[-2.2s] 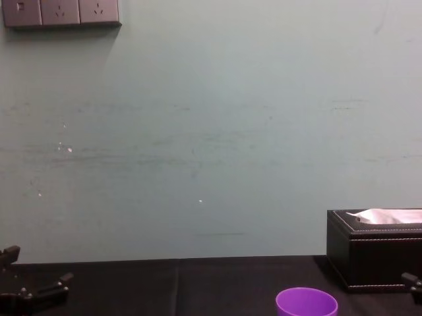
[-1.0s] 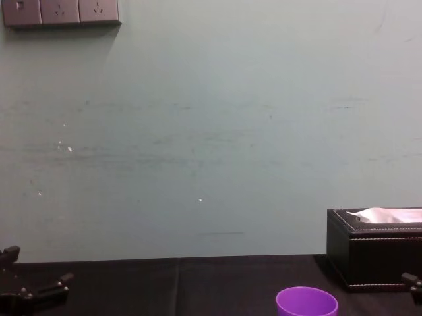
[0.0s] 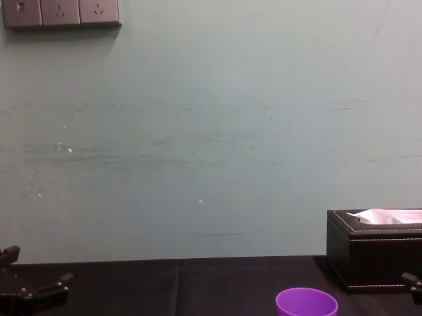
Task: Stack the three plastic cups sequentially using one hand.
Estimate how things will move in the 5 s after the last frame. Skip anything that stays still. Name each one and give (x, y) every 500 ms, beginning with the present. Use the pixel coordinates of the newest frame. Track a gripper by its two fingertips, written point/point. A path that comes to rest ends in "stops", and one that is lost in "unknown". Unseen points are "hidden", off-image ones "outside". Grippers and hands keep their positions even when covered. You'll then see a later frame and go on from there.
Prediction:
right gripper: (404, 278)/(421, 257) (405, 267)/(421, 246) outside outside outside outside outside outside outside outside outside

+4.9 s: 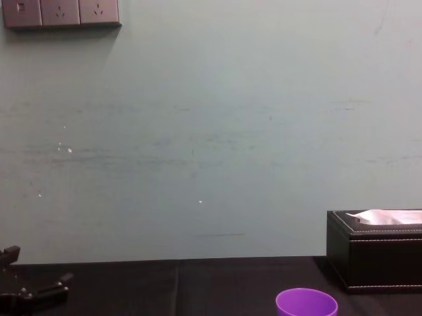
lime green plastic cup: hidden hidden hidden hidden hidden (386, 257) (353, 241) (325, 243) (308, 254) (301, 265) (299, 274)
right gripper: outside outside outside outside outside (348, 259)/(392, 244) (317, 243)/(358, 229) (291, 245)/(330, 231) (275, 255)/(314, 242) (268, 268)/(307, 253) (267, 278)/(306, 262)

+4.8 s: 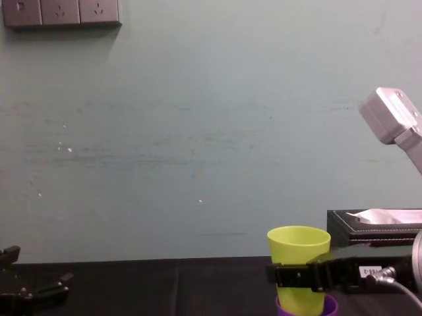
lime green plastic cup: (299, 270) (301, 283) (307, 304) stops
right gripper: (267, 274)/(306, 259) (267, 282)/(307, 265) (266, 279)/(313, 259) (270, 266)/(320, 246) outside outside outside outside outside outside outside

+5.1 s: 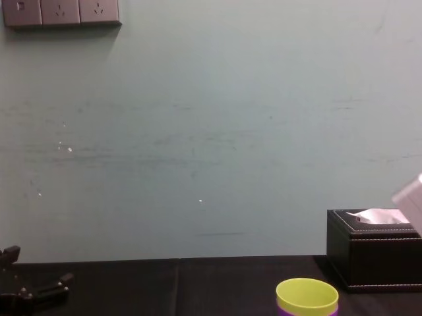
blue plastic cup: hidden hidden hidden hidden hidden hidden hidden hidden hidden (268, 246) (287, 250)
right gripper: outside outside outside outside outside outside outside outside outside (238, 265)/(278, 248) (258, 268)/(297, 251)

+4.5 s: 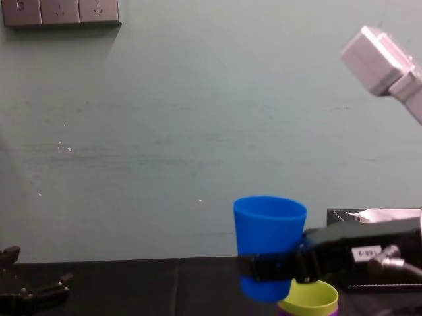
blue plastic cup: (268, 246) (287, 250) (306, 253) (310, 258) (307, 259) (309, 262) (309, 272) (308, 285) (307, 299) stops
right gripper: (238, 265)/(278, 248) (258, 268)/(297, 251) (278, 270)/(316, 254) (282, 274)/(320, 258) (279, 275)/(317, 259) (281, 277)/(319, 262) (282, 277)/(323, 260) (281, 272)/(327, 254) (281, 267)/(332, 248) (344, 244)/(401, 227) (376, 274)/(421, 253)

